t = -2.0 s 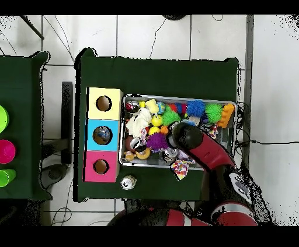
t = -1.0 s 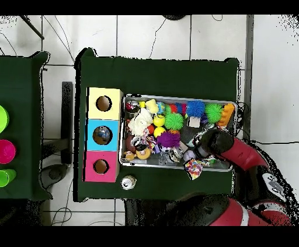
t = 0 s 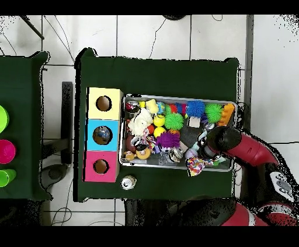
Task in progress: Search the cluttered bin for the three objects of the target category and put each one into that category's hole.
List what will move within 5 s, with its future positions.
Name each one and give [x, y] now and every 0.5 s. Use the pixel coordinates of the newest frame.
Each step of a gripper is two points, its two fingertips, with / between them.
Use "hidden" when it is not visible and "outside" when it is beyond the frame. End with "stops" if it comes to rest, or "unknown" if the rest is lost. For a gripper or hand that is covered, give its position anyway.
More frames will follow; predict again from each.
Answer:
gripper: [206, 151]/[206, 151] [203, 147]/[210, 152] [205, 145]/[212, 151] [210, 141]/[216, 147] [210, 135]/[217, 141] [210, 124]/[216, 131] [210, 114]/[217, 120] [212, 109]/[219, 115] [214, 107]/[220, 113] [211, 108]/[218, 114] [209, 111]/[215, 117]

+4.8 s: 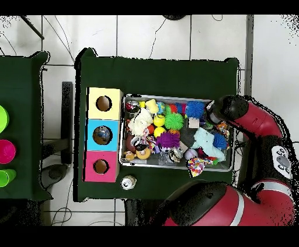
green spiky ball: [174, 121] [174, 121] [173, 121] [168, 122] [167, 123] [167, 124] hidden hidden [168, 128] hidden hidden
blue spiky ball: [195, 110] [194, 110] [189, 111] [182, 113] [176, 111] [171, 109] [170, 108] [169, 108] hidden hidden [171, 108]
green spiky ball: [211, 115] hidden hidden hidden hidden hidden hidden hidden [201, 115] stops
orange toy brick: [225, 117] hidden hidden hidden hidden hidden [215, 117] stops
gripper: [209, 111]/[215, 117] [208, 112]/[214, 118] [199, 115]/[205, 121] [189, 119]/[194, 126] [186, 116]/[191, 123] [180, 115]/[185, 122] [169, 118]/[175, 125] [167, 117]/[173, 124] [161, 114]/[167, 121] [148, 112]/[153, 120] [147, 118]/[151, 126]

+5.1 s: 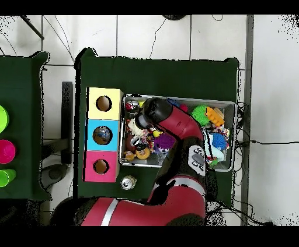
purple spiky ball: [165, 142] [166, 142] [172, 143] [187, 146] [197, 150] [196, 149] [195, 149] stops
blue spiky ball: [171, 108] [172, 108] [175, 108] [186, 109] [190, 109] [189, 109] [188, 109] [188, 109] hidden hidden hidden
green spiky ball: [201, 115] [201, 115] [203, 114] [207, 112] [212, 111] [212, 111] [211, 111] hidden [210, 111] stops
orange toy brick: [215, 117] [215, 117] [216, 116] [221, 114] [231, 109] [223, 110] stops
cream knitted cloth: [139, 124] [138, 124] [141, 125] [149, 129] [167, 132] [167, 132] [165, 130] [162, 129] [158, 127] stops
polka-dot cloth: hidden [197, 166] [197, 166] [199, 166] [203, 167] stops
gripper: [147, 120]/[151, 127] [147, 124]/[147, 124] [150, 124]/[150, 124] [181, 133]/[181, 133] [192, 131]/[192, 131] [191, 130]/[191, 130] [189, 132]/[189, 132] [178, 128]/[178, 128] [166, 124]/[166, 124] [161, 122]/[167, 130] [164, 123]/[170, 130]

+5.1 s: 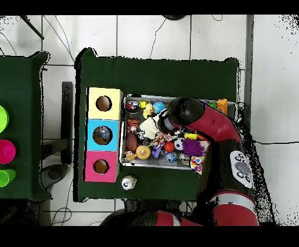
gripper: [167, 124]/[172, 131] [181, 131]/[186, 139] [179, 140]/[184, 147] [172, 144]/[178, 151] [170, 144]/[175, 151] [166, 146]/[172, 153] [166, 147]/[171, 154] [167, 147]/[173, 154] [168, 148]/[173, 155] [169, 157]/[174, 164] [169, 166]/[175, 173]

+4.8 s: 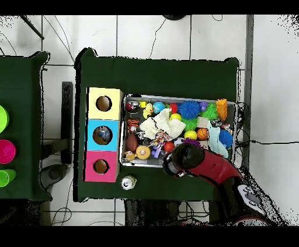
gripper: [169, 166]/[175, 173] [170, 165]/[176, 172] [170, 164]/[176, 171] [171, 165]/[177, 172] [171, 166]/[176, 173] [170, 166]/[176, 173] [169, 165]/[175, 170] [169, 164]/[176, 170] [169, 164]/[176, 170] [170, 164]/[177, 170] [174, 161]/[181, 167]

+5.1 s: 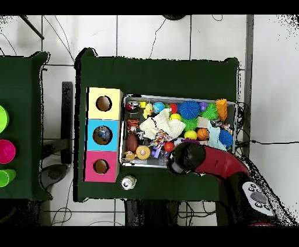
gripper: [175, 160]/[182, 166] [176, 156]/[183, 161] [170, 152]/[177, 158] [168, 151]/[175, 156] [166, 154]/[173, 159] [165, 151]/[172, 156] [164, 150]/[171, 155] [164, 148]/[171, 153] [165, 147]/[172, 151] stops

